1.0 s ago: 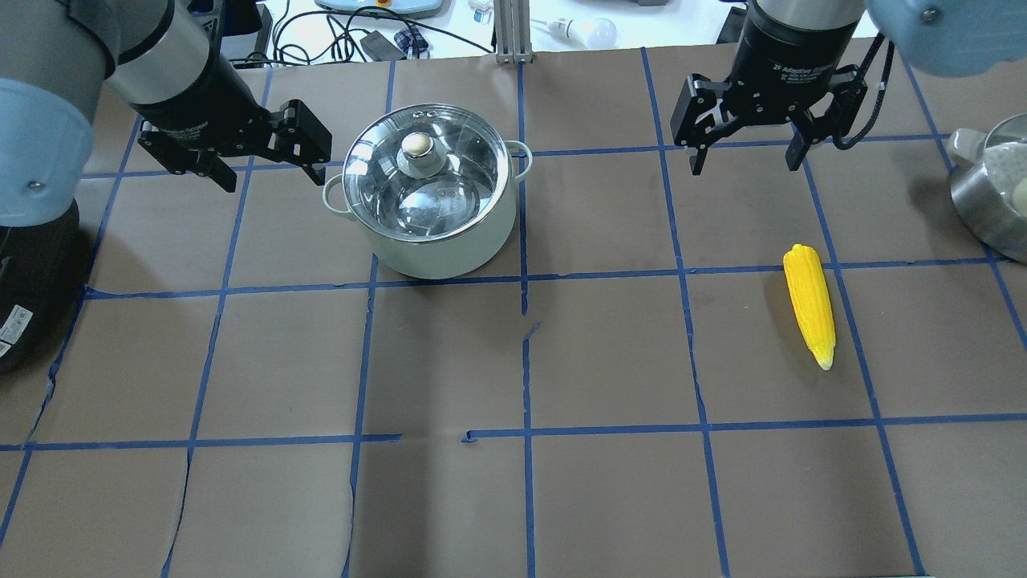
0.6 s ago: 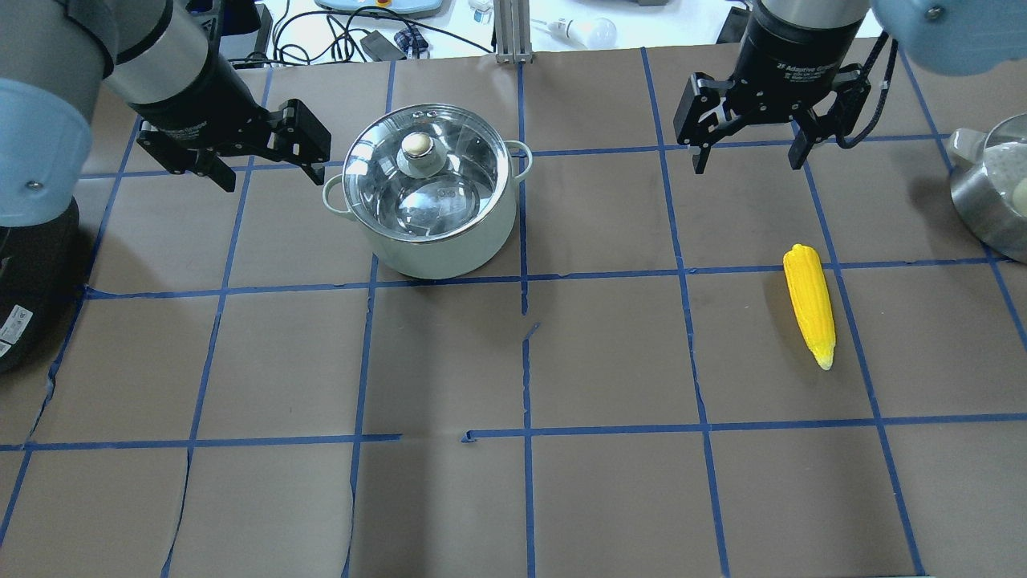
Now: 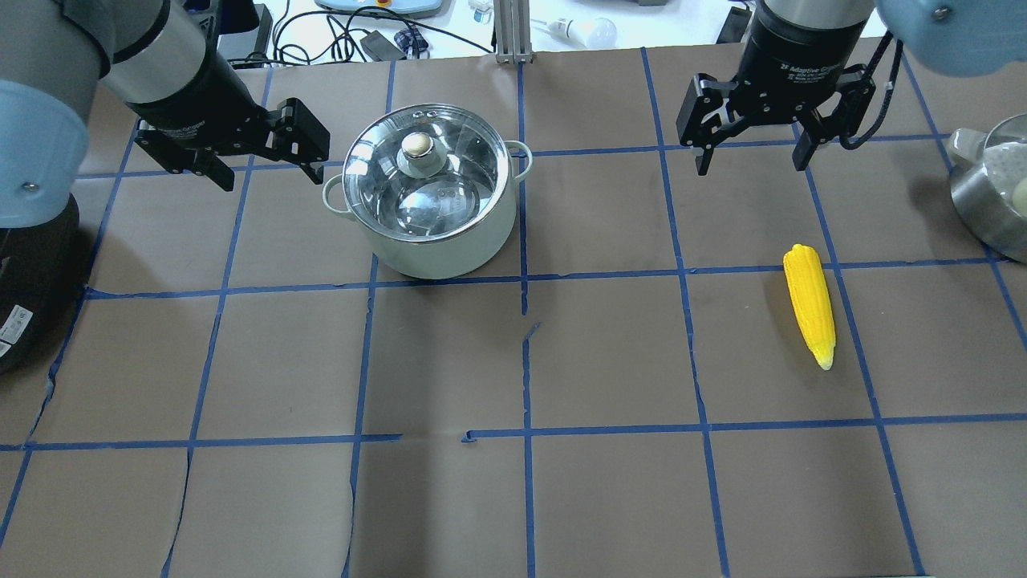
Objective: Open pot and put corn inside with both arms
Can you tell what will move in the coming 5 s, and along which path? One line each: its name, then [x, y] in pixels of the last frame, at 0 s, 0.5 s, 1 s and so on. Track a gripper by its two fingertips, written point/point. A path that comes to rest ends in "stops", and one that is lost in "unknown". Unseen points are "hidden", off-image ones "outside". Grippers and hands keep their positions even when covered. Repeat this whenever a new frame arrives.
glass pot lid: [425, 172] [425, 172] [425, 172] [425, 172] [425, 172] [425, 172] [425, 172] [425, 170] [425, 164] [425, 157] [419, 147]
yellow corn cob: [810, 305] [810, 305] [810, 305] [810, 305] [810, 305] [810, 305] [810, 305] [811, 303] [815, 296] [818, 289] [814, 267]
robot's left gripper: [236, 184]/[317, 176] [235, 184]/[317, 177] [235, 184]/[317, 177] [235, 184]/[316, 176] [239, 181]/[320, 173] [243, 175]/[322, 168] [298, 144]/[367, 136] [369, 148]/[431, 140] [383, 153]/[442, 146] [402, 155]/[438, 151] [401, 125]/[434, 121]
robot's right gripper: [704, 169]/[792, 165] [703, 172]/[792, 169] [703, 181]/[792, 178] [704, 179]/[793, 176] [728, 172]/[815, 169] [801, 175]/[886, 175] [802, 234]/[874, 237] [783, 290]/[847, 289] [786, 311]/[846, 311] [786, 309]/[835, 309] [805, 273]/[832, 273]

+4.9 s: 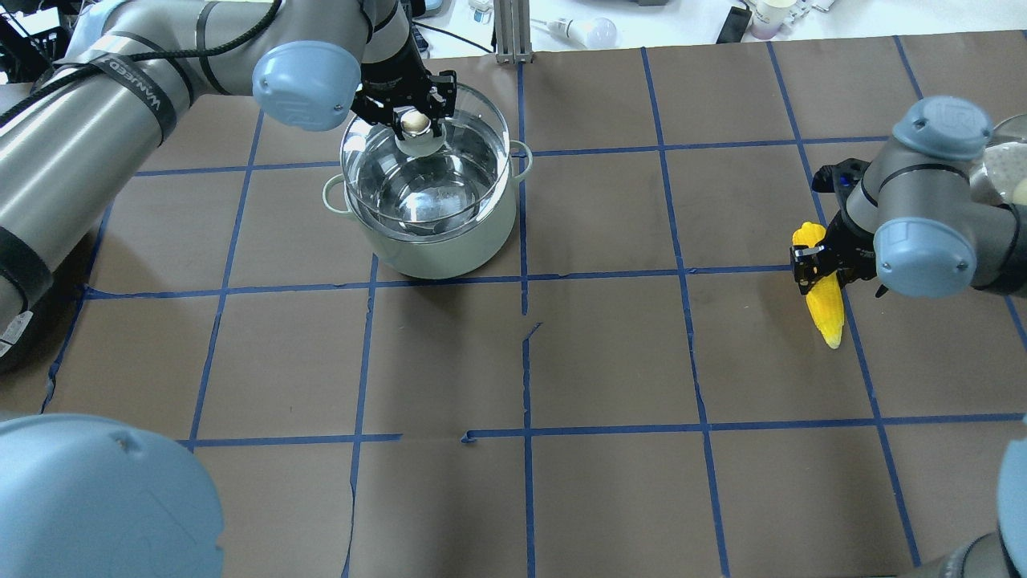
glass pot lid: [425, 153] [402, 132] [327, 148] [246, 167] [225, 225] [227, 256] [227, 280] [227, 289] stops
yellow corn cob: [820, 284] [796, 218] [657, 179] [504, 144] [435, 170] [436, 180] stops
robot's left gripper: [403, 137]/[435, 133] [363, 107]/[397, 104] [264, 110]/[299, 109] [211, 160]/[244, 158] [203, 207]/[233, 207] [211, 243]/[240, 243] [203, 272]/[233, 269] [191, 271]/[237, 267] [156, 229]/[219, 227] [168, 167]/[242, 162] [241, 152]/[320, 148]
robot's right gripper: [803, 290]/[830, 290] [757, 196]/[787, 196] [600, 130]/[627, 131] [468, 130]/[492, 131] [428, 154]/[450, 154] [408, 150]/[463, 143] [428, 133]/[492, 126] [533, 125]/[604, 125] [648, 170]/[730, 170] [695, 195]/[782, 191] [716, 213]/[805, 208]

